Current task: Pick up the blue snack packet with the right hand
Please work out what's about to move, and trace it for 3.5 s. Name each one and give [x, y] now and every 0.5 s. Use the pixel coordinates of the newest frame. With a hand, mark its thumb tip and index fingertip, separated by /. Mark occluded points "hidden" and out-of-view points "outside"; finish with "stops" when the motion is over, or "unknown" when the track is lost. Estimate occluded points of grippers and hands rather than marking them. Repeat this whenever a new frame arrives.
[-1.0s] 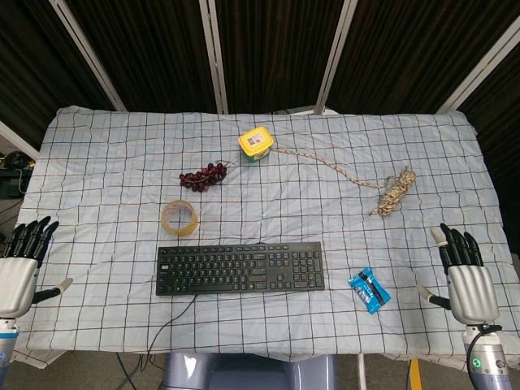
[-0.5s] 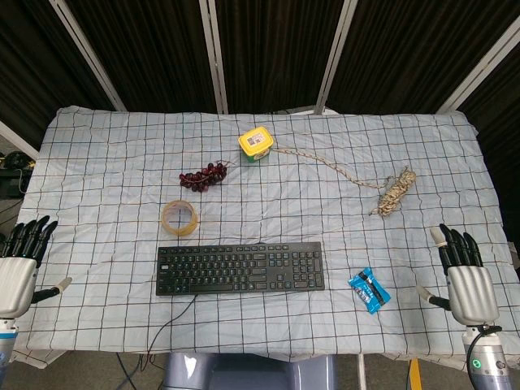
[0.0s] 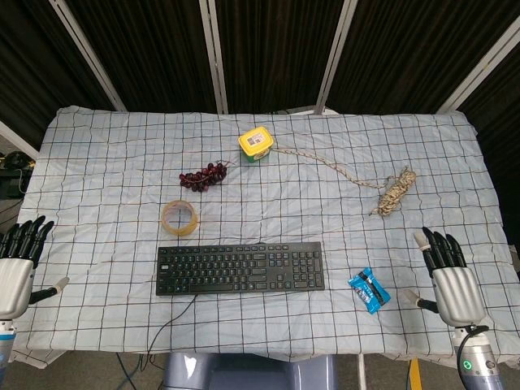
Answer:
right robot hand: [406, 291]/[416, 234] [374, 291]/[379, 236] [352, 291]/[347, 252] [339, 292]/[332, 262] [334, 291]/[328, 263] [330, 292]/[323, 265] [328, 292]/[321, 266] [331, 278]/[325, 248]

